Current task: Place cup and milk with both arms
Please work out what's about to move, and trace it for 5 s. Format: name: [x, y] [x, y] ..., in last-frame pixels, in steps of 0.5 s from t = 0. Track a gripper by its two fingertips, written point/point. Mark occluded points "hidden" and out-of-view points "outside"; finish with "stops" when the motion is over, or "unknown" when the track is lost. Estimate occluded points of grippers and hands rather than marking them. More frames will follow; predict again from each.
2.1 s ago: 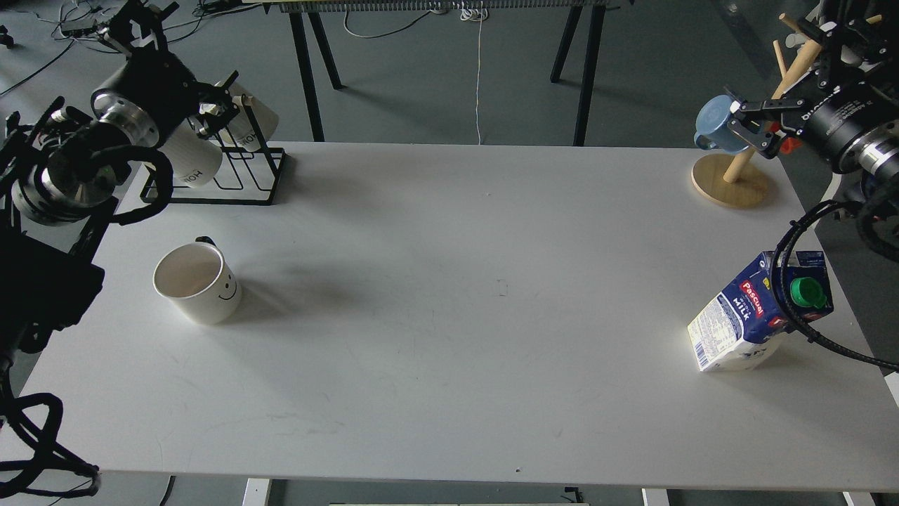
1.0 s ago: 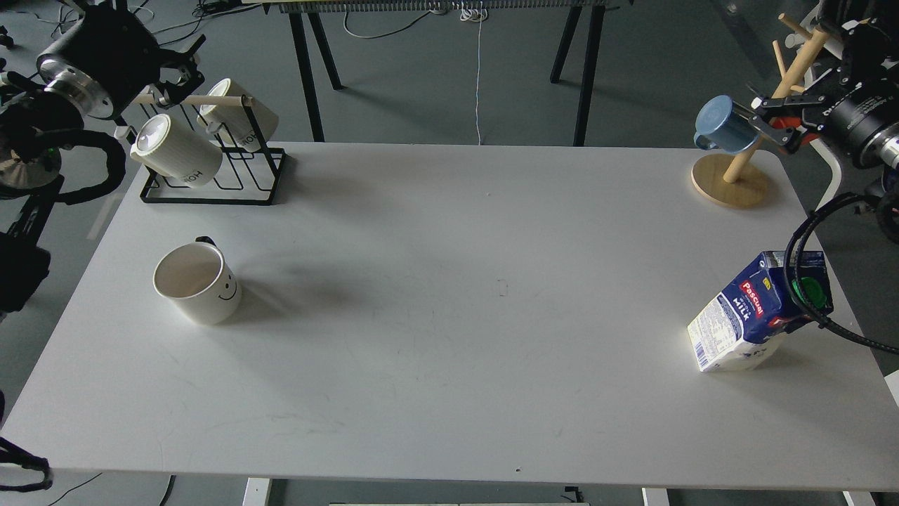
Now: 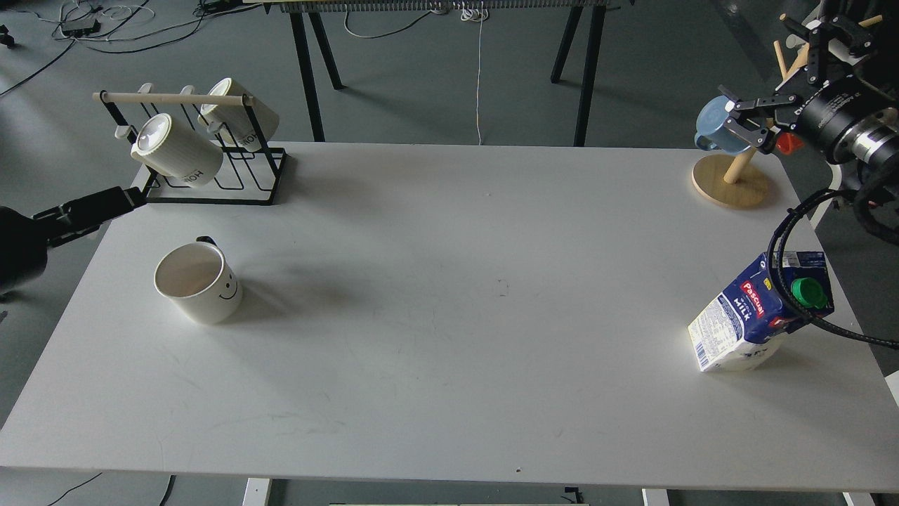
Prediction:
white smiley mug with black handle: [198, 281] [198, 281] [198, 281] [198, 281] [198, 282] [198, 285] [236, 224] [352, 222] [441, 258] [442, 277] [434, 287]
robot's left gripper: [129, 204]/[79, 238] [136, 255]/[77, 272] [170, 265]/[114, 278] [175, 279]/[131, 289] [161, 289]/[150, 290] [157, 289]/[157, 289] [181, 203]/[181, 203] [324, 208]/[324, 208] [430, 252]/[430, 252] [436, 279]/[436, 279] [408, 276]/[401, 273]
robot's right gripper: [777, 34]/[717, 92] [770, 35]/[710, 93] [770, 35]/[711, 93] [769, 36]/[710, 94] [766, 37]/[707, 95] [766, 39]/[707, 96] [766, 31]/[707, 90] outside/[710, 60] outside/[713, 52] outside/[711, 53] outside/[705, 54]

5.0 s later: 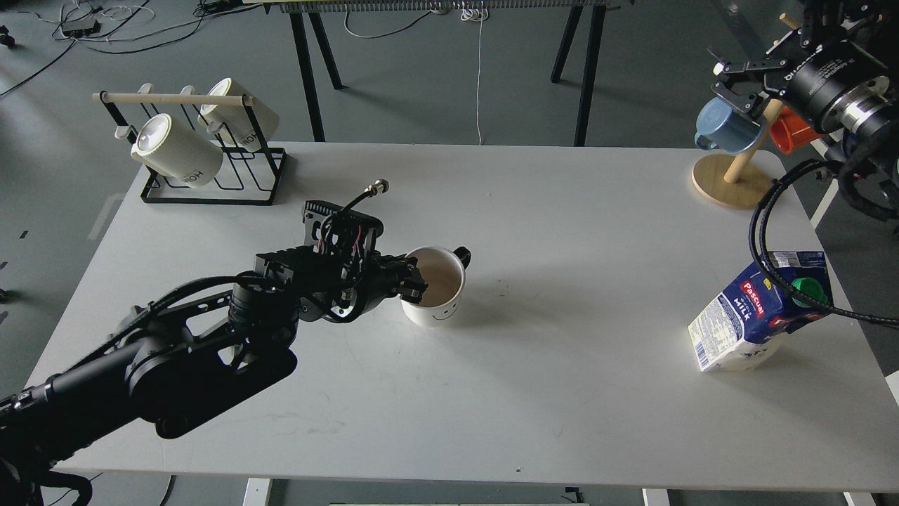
robot's left gripper: [407, 275]/[402, 273] [417, 287]/[389, 277] [432, 243]/[376, 232] [342, 61]/[300, 97] outside/[276, 27] outside/[282, 34] outside/[286, 36] outside/[289, 42] outside/[290, 42] outside/[292, 49] outside/[292, 51]
robot's right gripper: outside/[705, 54] outside/[704, 55] outside/[698, 54] outside/[708, 16] outside/[788, 7] outside/[873, 96] outside/[884, 192] outside/[860, 278] [884, 335]/[800, 352] [809, 369]/[739, 383] [791, 351]/[724, 363]

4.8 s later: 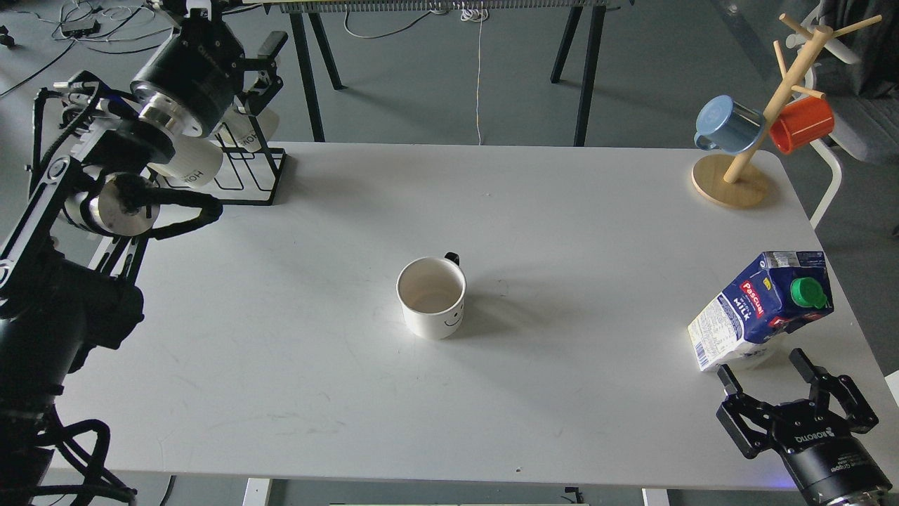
blue and white milk carton with green cap: [759, 311] [759, 311] [759, 311] [759, 309] [729, 291] [654, 266] [585, 266] [538, 275] [512, 278] stops
robot's right gripper: [791, 358]/[724, 371] [795, 342]/[728, 354] [793, 322]/[729, 333] [772, 322]/[741, 326] [756, 307]/[729, 311] [654, 274]/[629, 281] [601, 271]/[577, 281] [543, 286]/[521, 297] [518, 288]/[496, 301] [535, 283]/[481, 317] [535, 280]/[480, 313]

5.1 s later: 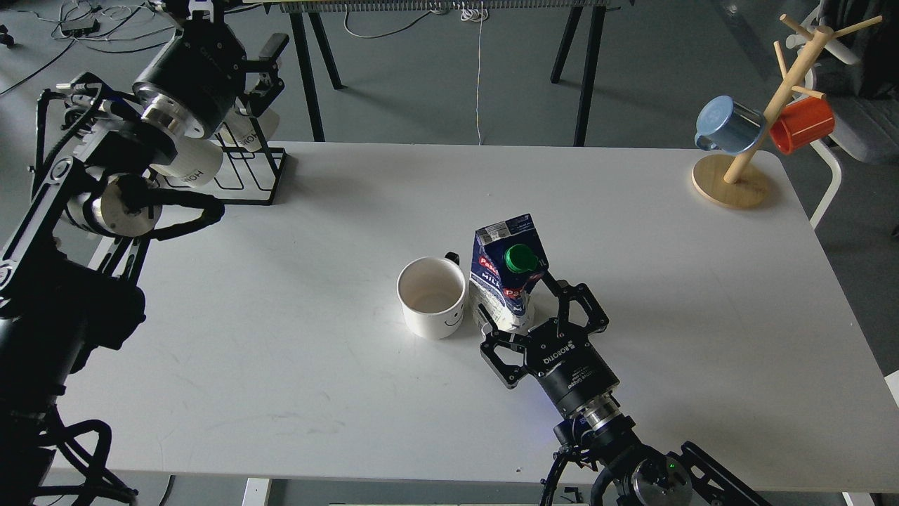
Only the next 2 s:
robot's right gripper: [535, 276]/[478, 309] [542, 271]/[479, 306] [597, 244]/[528, 282] [804, 96]/[715, 138] [800, 63]/[731, 113]

